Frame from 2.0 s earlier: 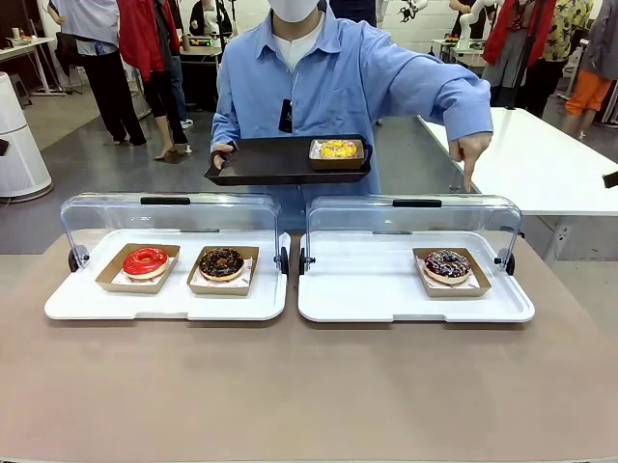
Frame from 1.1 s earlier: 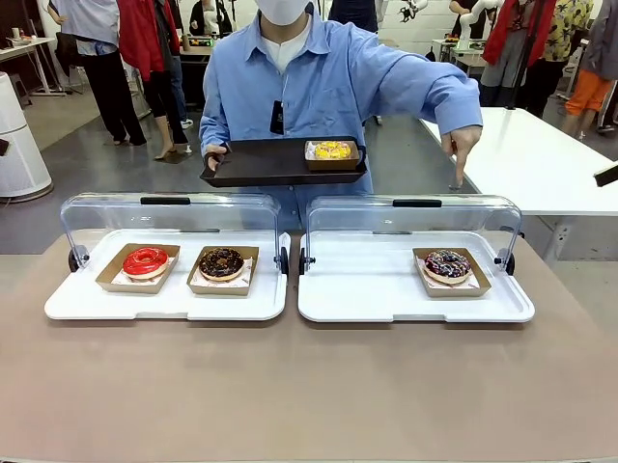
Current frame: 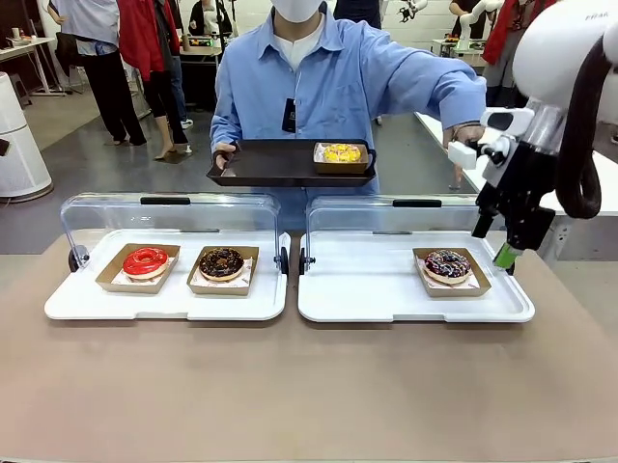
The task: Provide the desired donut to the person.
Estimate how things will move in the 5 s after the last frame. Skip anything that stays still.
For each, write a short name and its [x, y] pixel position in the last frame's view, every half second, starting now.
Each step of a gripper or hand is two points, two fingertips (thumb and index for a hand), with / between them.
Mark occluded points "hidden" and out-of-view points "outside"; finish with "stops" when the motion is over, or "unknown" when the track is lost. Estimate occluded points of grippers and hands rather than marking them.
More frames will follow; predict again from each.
robot's right gripper: [479, 239]/[500, 266] [474, 245]/[492, 277] [473, 246]/[492, 277] [465, 252]/[481, 284] [446, 263]/[458, 297] [440, 273]/[450, 306] [438, 268]/[447, 300] [438, 270]/[447, 301] [436, 269]/[446, 300] [433, 268]/[443, 298] [428, 276]/[438, 306]

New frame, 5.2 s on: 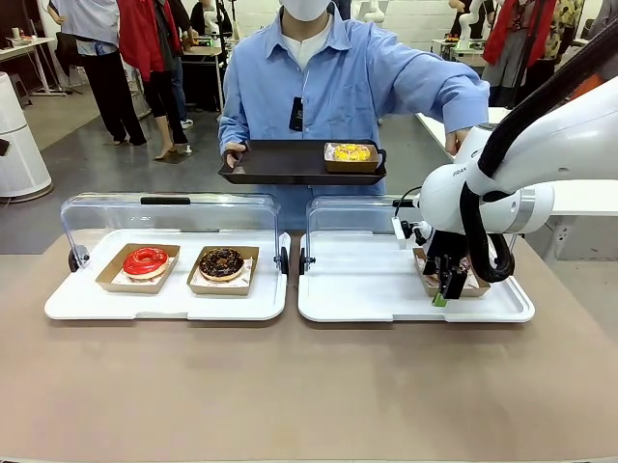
chocolate donut with pastel sprinkles in paper box: [451, 271] [451, 271] [451, 271] [451, 271] [451, 272] [452, 274] [464, 274] [488, 260] [496, 243] [498, 227] [500, 213]
yellow donut in paper box: [351, 157] [351, 157] [351, 157] [351, 157] [352, 158] [352, 160] [355, 160] [355, 157] [357, 154] [360, 152] [364, 152]
hand on the right: [449, 154]/[461, 187] [450, 154]/[462, 187] [451, 154]/[462, 187] [452, 154]/[464, 186] [443, 154]/[451, 181] [416, 154]/[415, 169] [393, 154]/[393, 170] [381, 148]/[386, 164] [382, 144]/[389, 160] [387, 141]/[395, 158] [392, 141]/[400, 159]
robot's right gripper: [428, 275]/[438, 305] [429, 276]/[439, 305] [431, 279]/[442, 307] [435, 296]/[435, 297] [434, 294]/[436, 299] [435, 296]/[436, 296] [451, 293]/[451, 294] [476, 279]/[477, 279] [486, 246]/[486, 246] [479, 236]/[479, 237] [481, 236]/[481, 237]

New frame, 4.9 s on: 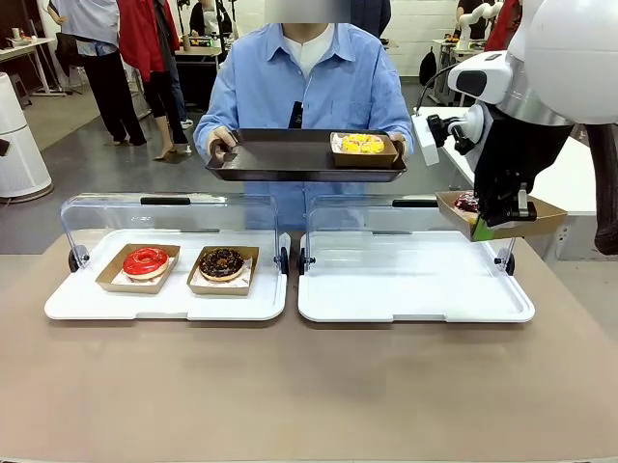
chocolate donut with pastel sprinkles in paper box: [500, 213] [500, 213] [500, 213] [489, 189] [426, 137] [331, 110] [309, 126] [304, 143] [304, 146] [301, 148] [292, 154]
black serving tray: [305, 155] [306, 170] [308, 181] stops
yellow donut in paper box: [363, 150] [368, 164] [372, 176] stops
hand on the left: [235, 144]/[222, 160] [228, 156]/[217, 172] [224, 165]/[213, 181] [226, 164]/[215, 181] [226, 164]/[215, 180] [225, 163]/[215, 180] stops
hand on the right: [391, 138]/[399, 156] [398, 151]/[406, 168] [404, 161]/[413, 177] stops
robot's right gripper: [481, 236]/[481, 237] [481, 236]/[481, 237] [481, 236]/[481, 237] [476, 227]/[477, 228] [412, 150]/[412, 151] [290, 127]/[290, 128] [281, 142]/[281, 142] [277, 156]/[277, 157] [277, 157]/[276, 158] [277, 157]/[276, 158] [261, 169]/[261, 170]

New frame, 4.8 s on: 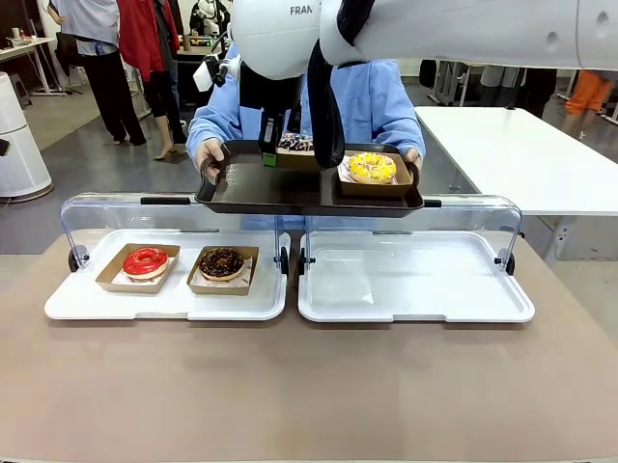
chocolate donut with pastel sprinkles in paper box: [297, 150] [284, 159] [275, 164] [271, 165] [271, 164] [271, 163] [284, 154] [326, 148] [373, 144] [404, 141] [419, 139]
black serving tray: [309, 178] [308, 178] [306, 178] [303, 179] [302, 179] [302, 177] [309, 161] [342, 153] [381, 148] [409, 144] [429, 140]
yellow donut in paper box: [374, 174] [373, 174] [371, 173] [367, 173] [365, 172] [366, 170] [371, 155] [391, 144] [414, 137] [424, 129] [424, 124]
hand on the left: [223, 159]/[214, 177] [222, 159]/[214, 177] [221, 159]/[212, 176] [217, 160]/[209, 177] [216, 161]/[208, 177] [216, 160]/[208, 176] [230, 145]/[221, 162] [278, 147]/[272, 161] [332, 154]/[331, 167] [383, 154]/[384, 166] [423, 150]/[423, 160]
hand on the right: [406, 158]/[414, 175] [405, 159]/[414, 175] [403, 159]/[412, 175] [399, 159]/[408, 175] [398, 158]/[407, 175] [398, 157]/[407, 173] [398, 143]/[406, 157] outside outside outside outside
robot's right gripper: [269, 163]/[269, 164] [254, 175]/[254, 176] [253, 163]/[244, 183] [251, 161]/[241, 186] [246, 159]/[236, 189] [254, 162]/[248, 193] [287, 189]/[287, 225] [350, 195]/[346, 232] [362, 196]/[358, 231] stops

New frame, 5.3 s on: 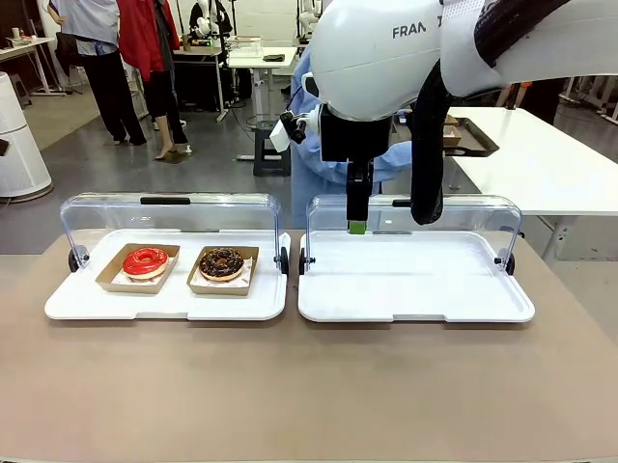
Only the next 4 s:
chocolate donut with pastel sprinkles in paper box: [436, 138] [471, 146] [503, 162] [521, 163] [527, 165] [531, 167] stops
black serving tray: [446, 138] [480, 144] [512, 154] [528, 159] [531, 162] stops
yellow donut in paper box: [435, 123] [461, 130] [488, 144] [504, 145] [510, 147] [515, 150] stops
hand on the left: [442, 151]/[442, 161] [484, 158]/[488, 167] [526, 176]/[530, 183] [546, 179]/[547, 187] [551, 179]/[553, 187] stops
robot's right gripper: [361, 196]/[357, 232] [381, 182]/[385, 213] [504, 156]/[525, 183] [547, 197]/[571, 218] stops

